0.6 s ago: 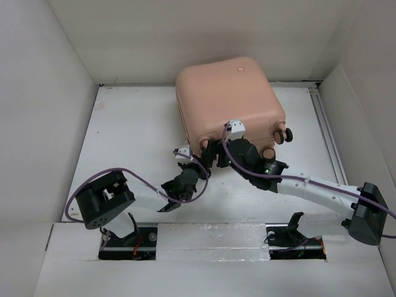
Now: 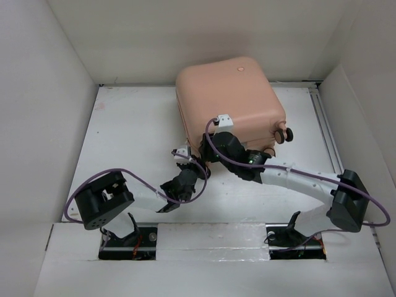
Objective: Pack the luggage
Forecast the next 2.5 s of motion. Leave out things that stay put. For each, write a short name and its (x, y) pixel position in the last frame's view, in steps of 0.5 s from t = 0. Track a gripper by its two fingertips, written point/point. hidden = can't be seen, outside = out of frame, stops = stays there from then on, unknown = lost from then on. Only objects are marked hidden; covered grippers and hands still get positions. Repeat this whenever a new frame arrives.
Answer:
pink wheeled suitcase: (230, 110) (233, 110) (233, 110) (231, 113) (217, 127) (206, 139)
robot's left gripper: (203, 156)/(204, 156) (197, 155)/(198, 155) (167, 144)/(168, 143) (148, 141)/(165, 130) (141, 154)/(156, 144) (139, 153)/(154, 145)
robot's right gripper: (201, 147)/(211, 146) (211, 150)/(222, 148) (213, 152)/(223, 150) (201, 157)/(212, 153) (177, 195)/(192, 183) (192, 181)/(210, 165)

